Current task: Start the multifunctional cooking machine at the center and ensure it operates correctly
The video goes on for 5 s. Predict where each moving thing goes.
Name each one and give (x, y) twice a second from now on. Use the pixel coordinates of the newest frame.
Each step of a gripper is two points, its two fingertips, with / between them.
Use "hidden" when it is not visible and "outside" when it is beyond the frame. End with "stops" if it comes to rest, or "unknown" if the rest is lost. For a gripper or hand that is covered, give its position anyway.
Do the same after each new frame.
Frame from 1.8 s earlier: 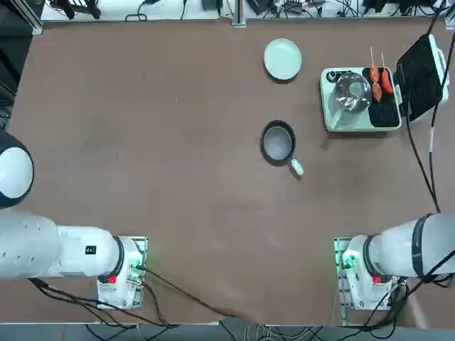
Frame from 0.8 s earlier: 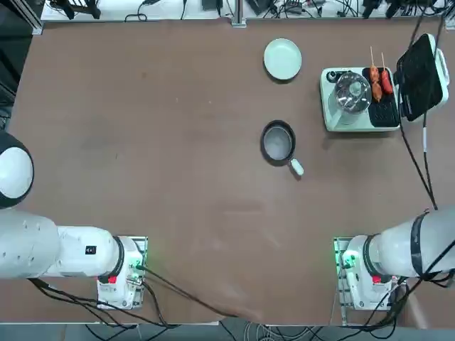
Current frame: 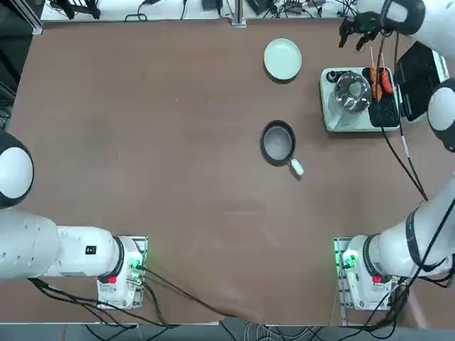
right gripper: (341, 47)/(358, 50) (331, 61)/(345, 65) (329, 70)/(339, 74) (328, 75)/(336, 79) stops

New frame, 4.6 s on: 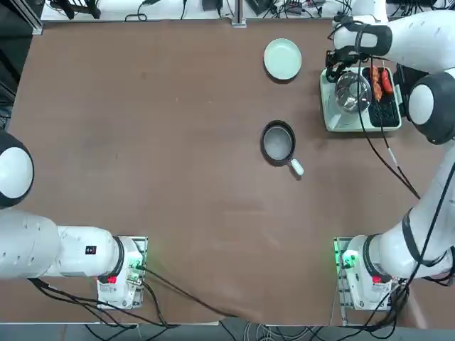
right gripper: (329, 76)/(333, 78) (329, 76)/(333, 78) (329, 76)/(332, 79) (329, 76)/(332, 79) (329, 76)/(332, 79) (330, 75)/(332, 79) (332, 76)/(334, 80) (338, 70)/(339, 76) (349, 47)/(348, 55) (356, 32)/(355, 41) (357, 15)/(358, 22)

